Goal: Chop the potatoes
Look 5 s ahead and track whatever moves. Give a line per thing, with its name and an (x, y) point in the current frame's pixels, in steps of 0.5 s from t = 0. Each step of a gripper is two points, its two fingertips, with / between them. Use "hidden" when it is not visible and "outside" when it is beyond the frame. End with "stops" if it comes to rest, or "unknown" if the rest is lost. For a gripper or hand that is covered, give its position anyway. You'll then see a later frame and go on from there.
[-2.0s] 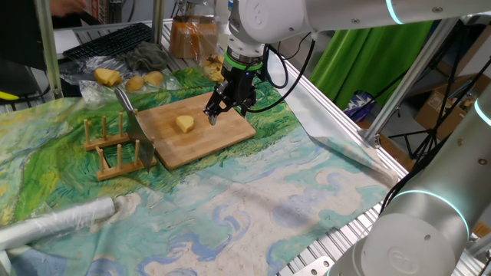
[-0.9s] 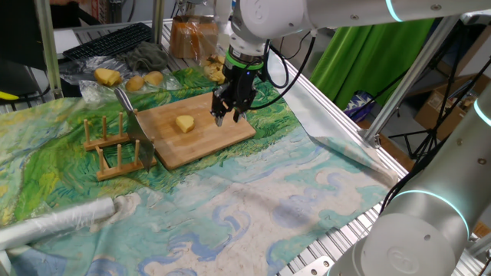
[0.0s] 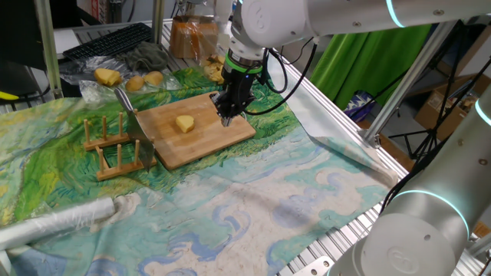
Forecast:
gripper: (224, 125)/(224, 125) (218, 126)/(218, 126) (197, 125)/(197, 125) (179, 123)/(179, 123) (175, 124)/(175, 124) (175, 124)/(175, 124) (174, 124)/(174, 124) (173, 124)/(173, 124) (175, 125)/(175, 125) (168, 126)/(175, 125) (147, 124)/(161, 124)

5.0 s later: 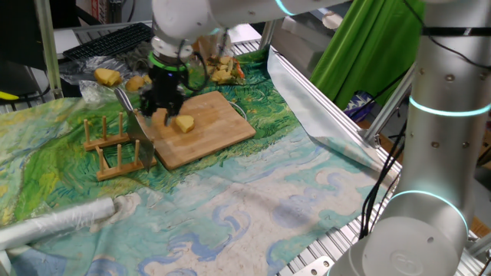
steel cleaver: (137, 133) (137, 133) (137, 133) (137, 133) (137, 133) (137, 133) (137, 133) (136, 134) (136, 134) (134, 130) (137, 120)
gripper: (147, 124)/(161, 124) (139, 126)/(153, 126) (133, 131)/(147, 131) (130, 135)/(144, 134) (129, 138)/(143, 137) (129, 140)/(143, 139) (132, 140)/(139, 140) (134, 140)/(135, 140) (133, 140)/(134, 140) (132, 134)/(132, 133) (137, 121)/(138, 121)

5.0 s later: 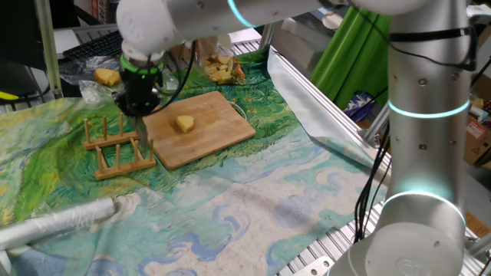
steel cleaver: (137, 120) (144, 108) (158, 99) (168, 99) (180, 101) (183, 105) (184, 110) (179, 113) (177, 115) (176, 117) (175, 119)
gripper: (137, 121)/(138, 121) (143, 108)/(143, 108) (153, 101)/(153, 101) (167, 100)/(168, 100) (177, 103)/(178, 103) (179, 108)/(180, 108) (180, 111)/(181, 111) (175, 113)/(176, 113) (172, 118)/(172, 118) stops

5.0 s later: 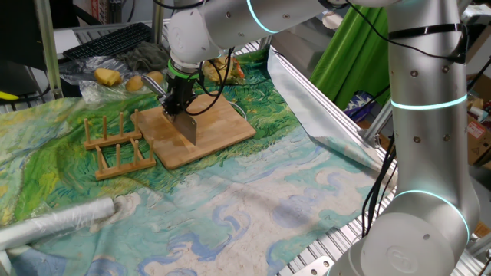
steel cleaver: (175, 119) (182, 112) (189, 107) (194, 103) (196, 110) (195, 111) (196, 109) (196, 105) stops
gripper: (172, 119)/(172, 119) (176, 113)/(177, 113) (185, 107)/(185, 107) (190, 104)/(190, 104) (191, 109)/(192, 109) (191, 111)/(191, 111) (191, 109)/(192, 109) (192, 106)/(192, 106) stops

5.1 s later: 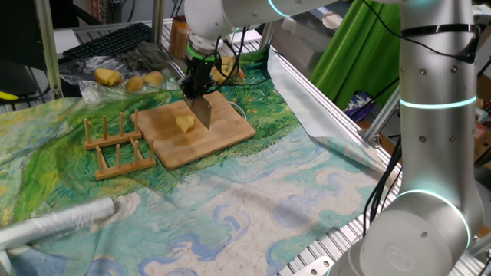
steel cleaver: (193, 103) (189, 105) (188, 107) (187, 110) (186, 112) (186, 110) (183, 115) stops
gripper: (189, 104)/(189, 104) (185, 107)/(185, 107) (184, 110)/(184, 110) (182, 112)/(183, 112) (182, 113)/(182, 113) (182, 111)/(183, 111) (179, 119)/(179, 119) stops

